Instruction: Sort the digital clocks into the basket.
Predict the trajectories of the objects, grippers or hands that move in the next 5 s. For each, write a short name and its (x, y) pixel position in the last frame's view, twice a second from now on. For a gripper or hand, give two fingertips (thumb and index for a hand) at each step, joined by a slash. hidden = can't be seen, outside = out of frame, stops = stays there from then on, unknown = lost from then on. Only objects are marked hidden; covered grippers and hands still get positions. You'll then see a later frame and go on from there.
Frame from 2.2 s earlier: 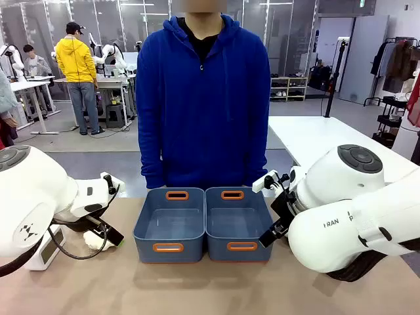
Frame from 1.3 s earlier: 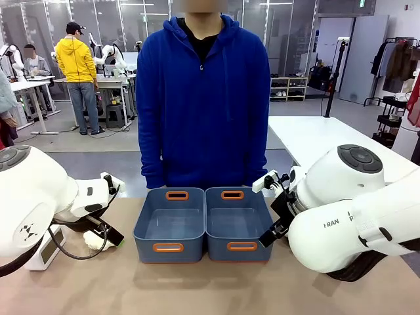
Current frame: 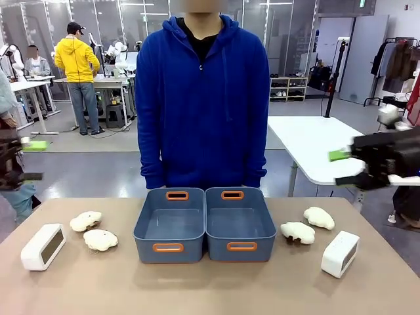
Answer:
white plush sheep: (86, 220) (86, 220) (86, 220) (87, 220) (106, 203) (180, 194) (228, 209) (237, 226) stops
hand on the left: outside outside (121, 180)/(119, 194) (110, 203)/(101, 217) (120, 198)/(112, 208) (192, 190)/(183, 200) (242, 203)/(227, 213) (254, 217)/(236, 227) outside outside outside
hand on the right: outside outside (240, 196)/(245, 204) (239, 194)/(245, 202) (242, 193)/(248, 201) (251, 193)/(258, 199) (260, 192)/(266, 197) (264, 191)/(268, 195) (255, 185)/(259, 190) (256, 183)/(260, 188) (263, 183)/(266, 188)
robot's left gripper: (48, 148)/(47, 175) outside outside stops
robot's right gripper: (330, 182)/(325, 158) outside outside outside outside (412, 197)/(395, 178) (383, 199)/(357, 186) (365, 210)/(347, 222) (338, 225)/(345, 251) (336, 225)/(348, 251) (332, 237)/(352, 262)

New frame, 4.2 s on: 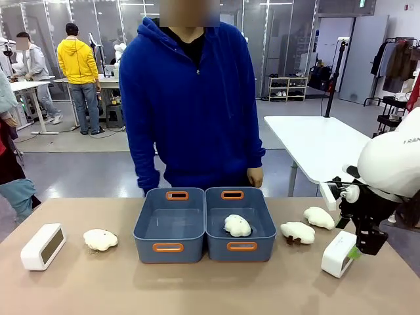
white digital clock: (341, 254) (339, 254) (338, 254) (337, 254) (351, 243) (365, 232) (385, 218) (415, 205) hidden hidden (382, 192)
white plush sheep: (298, 232) (298, 232) (298, 232) (298, 232) (291, 217) (284, 202) (267, 198) (230, 220) (220, 223) stops
hand on the right: (251, 183)/(256, 188) (259, 183)/(262, 188) (266, 183)/(269, 188) (274, 183)/(275, 188) (272, 184)/(281, 194) (271, 185)/(287, 200) (258, 192)/(277, 208) (225, 214)/(236, 219) (243, 178)/(252, 183) outside outside
robot's right gripper: (339, 230)/(350, 256) (334, 229)/(349, 254) (330, 237)/(351, 263) (330, 252)/(336, 259) (331, 254)/(332, 255) (340, 238)/(348, 253) (371, 208)/(378, 222) outside outside outside (384, 180)/(389, 191)

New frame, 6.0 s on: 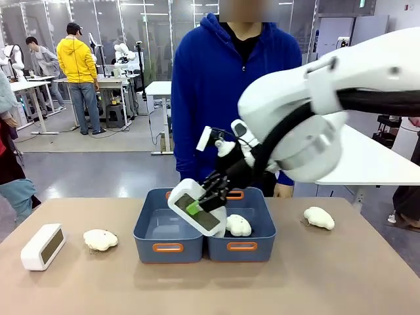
white digital clock: (197, 207) (169, 211) (176, 215) (177, 232) stops
white plush sheep: (100, 240) (100, 240) (100, 240) (100, 240) (100, 240) (104, 240) (114, 228) (135, 208) (155, 178) (239, 196) (244, 217)
hand on the left: outside outside (188, 194)/(183, 203) (163, 191)/(159, 200) (111, 202)/(106, 212) (121, 236)/(106, 253) (124, 227)/(111, 238) (142, 204)/(133, 216) (165, 178)/(156, 188) (246, 196)/(245, 207) (252, 222)/(239, 227)
hand on the right: (274, 197)/(280, 203) (274, 198)/(279, 203) (266, 197)/(271, 203) (253, 198)/(259, 205) outside outside (234, 188)/(239, 197) (243, 193)/(249, 201) (260, 192)/(267, 197) (269, 194)/(274, 198) (273, 192)/(279, 197)
robot's left gripper: outside outside outside outside outside outside outside outside outside outside (40, 185)/(15, 203)
robot's right gripper: (191, 200)/(187, 211) (166, 204)/(162, 215) (174, 206)/(168, 220) (174, 200)/(167, 217) (175, 200)/(168, 218) (175, 200)/(168, 218) (195, 175)/(185, 184) (270, 187)/(264, 174) (373, 201)/(359, 175) (368, 201)/(355, 175) (368, 200)/(355, 175)

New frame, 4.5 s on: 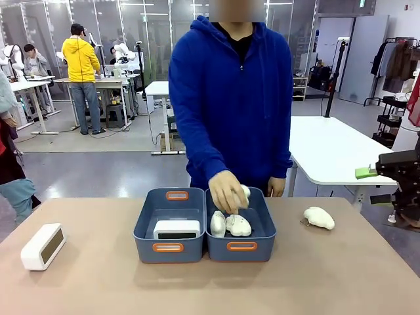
white digital clock: (43, 247) (43, 247) (43, 247) (43, 247) (43, 247) (47, 238) (62, 200) (121, 188) (152, 198) (146, 199) (154, 207)
white plush sheep: (239, 196) (244, 217) (246, 211) (248, 207) stops
white plush sheep: (319, 218) (319, 218) (319, 218) (319, 218) (319, 218) (311, 214) (274, 195) (240, 213) (234, 214) stops
hand on the left: (246, 196)/(245, 207) (252, 222)/(239, 227) (223, 205)/(214, 213) (191, 193)/(185, 202) (167, 195)/(162, 204) (170, 193)/(164, 201) (172, 192)/(167, 201) (172, 191)/(168, 200) (171, 191)/(166, 200) outside outside
hand on the right: (269, 194)/(274, 198) (273, 192)/(279, 197) (262, 188)/(267, 194) (259, 187)/(262, 193) (291, 193)/(301, 196) (291, 209)/(315, 215) (261, 189)/(279, 198) (232, 213)/(246, 222) (230, 197)/(240, 209) (282, 175)/(296, 184) outside
robot's left gripper: outside (40, 185)/(15, 203) (56, 234)/(27, 242) (51, 244)/(21, 247) (47, 246)/(38, 246) (48, 245)/(40, 246) (58, 202)/(45, 202) (126, 187)/(117, 184) (161, 200)/(149, 199) (153, 201)/(140, 199) (162, 201)/(138, 199)

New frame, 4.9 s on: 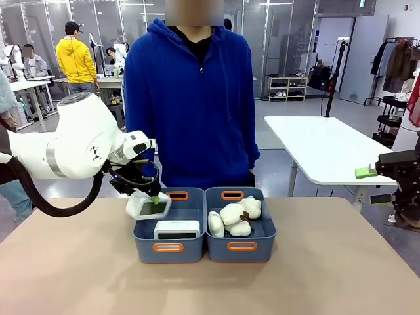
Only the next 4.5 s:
white digital clock: (149, 205) (173, 215) stops
hand on the left: outside outside outside (190, 191)/(184, 199) (192, 191)/(186, 199) (181, 192)/(176, 201) (170, 193)/(165, 202) (167, 195)/(162, 203) (169, 196)/(163, 204) (173, 196)/(167, 205)
hand on the right: outside (249, 188)/(255, 195) (257, 191)/(262, 197) (264, 194)/(269, 199) (265, 195)/(270, 200) (255, 198)/(260, 204) outside outside outside (253, 199)/(259, 205)
robot's left gripper: (160, 201)/(138, 199) (165, 201)/(140, 200) (164, 200)/(140, 198) (164, 200)/(140, 199) (164, 200)/(140, 199) (137, 190)/(118, 194) (37, 193)/(28, 202) outside outside outside

